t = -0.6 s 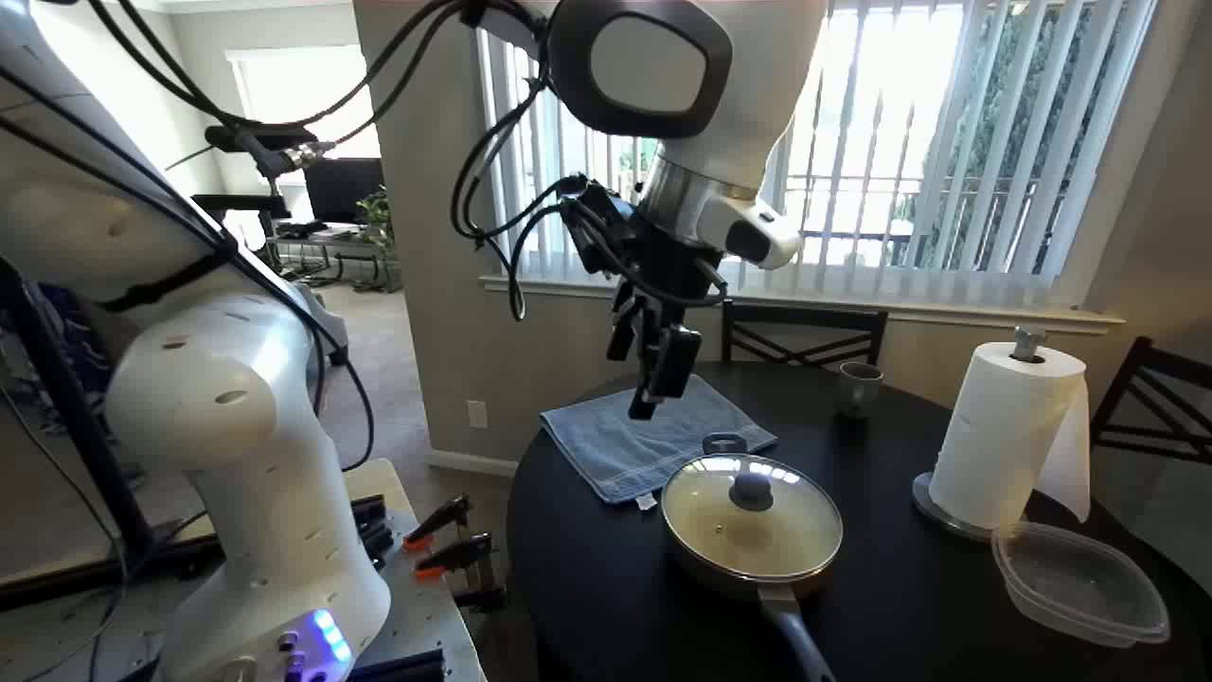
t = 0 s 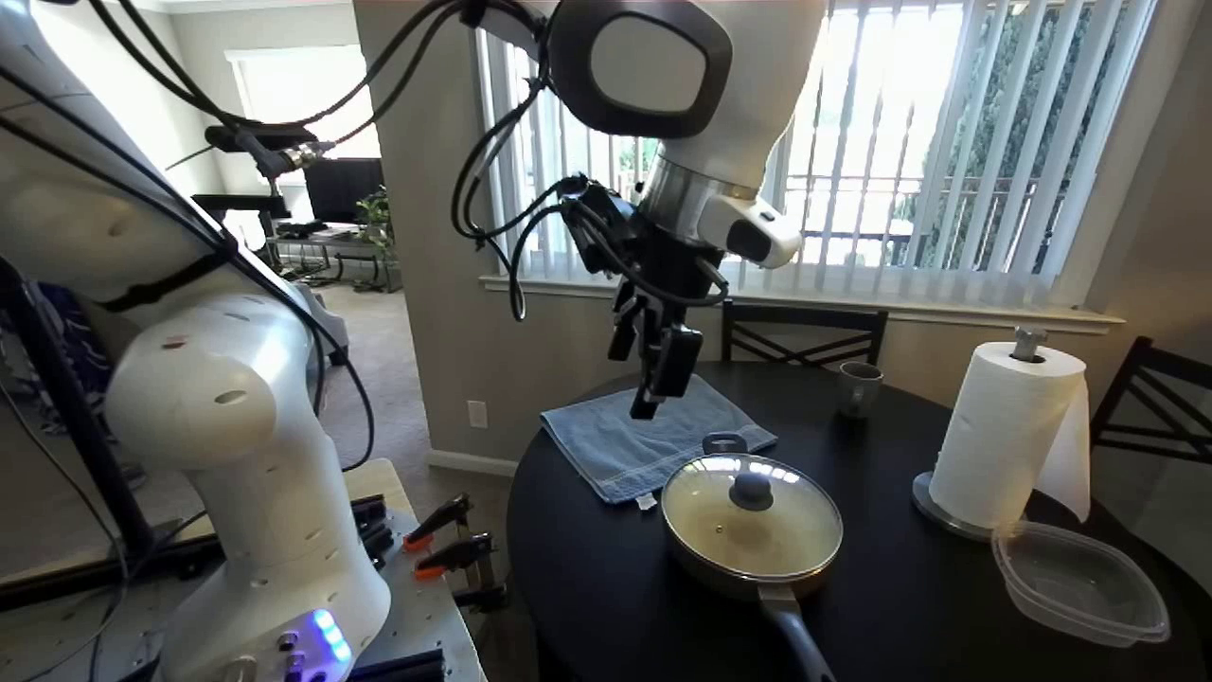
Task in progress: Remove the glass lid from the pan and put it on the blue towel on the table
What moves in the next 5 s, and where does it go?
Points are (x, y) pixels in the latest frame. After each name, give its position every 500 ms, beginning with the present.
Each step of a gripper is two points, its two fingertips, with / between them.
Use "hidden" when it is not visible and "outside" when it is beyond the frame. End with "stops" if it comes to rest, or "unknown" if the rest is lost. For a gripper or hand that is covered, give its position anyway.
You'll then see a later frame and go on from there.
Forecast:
glass lid with dark knob: (752, 515) (752, 515) (752, 515) (752, 515) (752, 515) (752, 515) (752, 515) (752, 515) (752, 515) (752, 515) (737, 486)
gripper: (639, 415)/(617, 363) (705, 423)/(676, 383) (711, 438)/(688, 405) (716, 440)/(693, 406) (735, 471)/(713, 434) (767, 492)/(742, 455) (758, 503)/(734, 467) (763, 502)/(738, 467) (764, 510)/(744, 478) (759, 503)/(744, 481) (749, 472)/(734, 452)

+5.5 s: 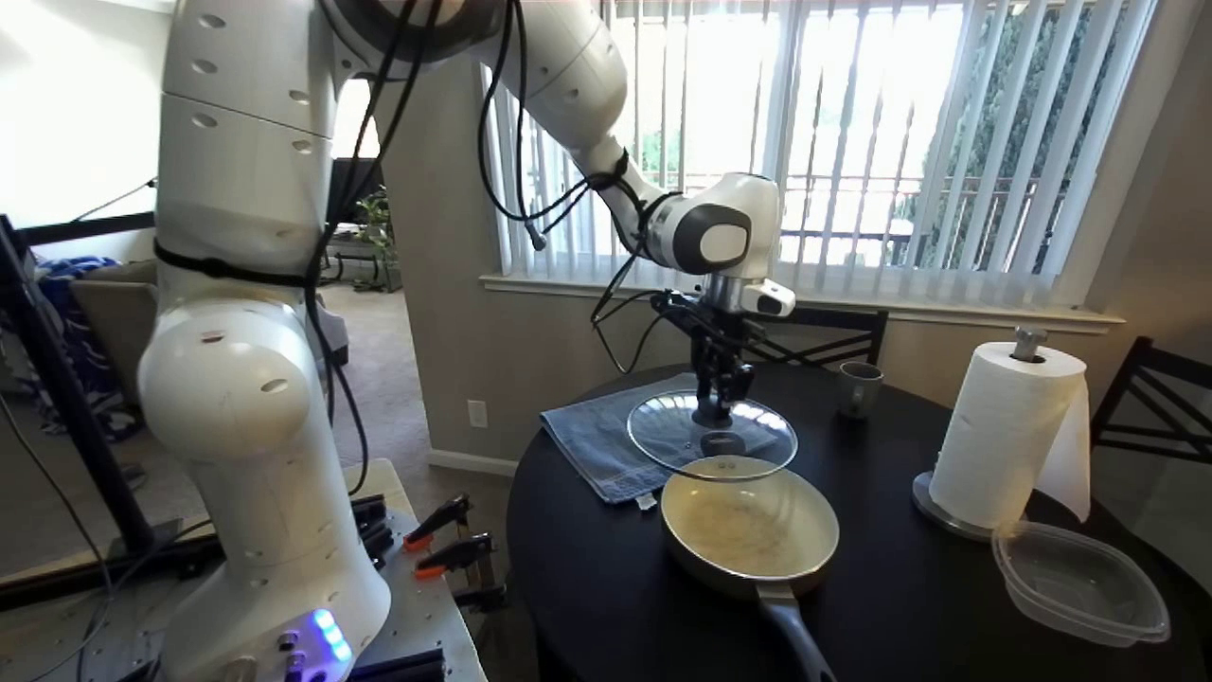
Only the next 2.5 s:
glass lid with dark knob: (712, 434) (673, 410) (633, 422) (642, 426) stops
gripper: (720, 419)/(704, 404) (685, 396)/(666, 385) (646, 411)/(627, 404) (656, 414)/(636, 406) (666, 407)/(646, 398) (665, 400)/(637, 385)

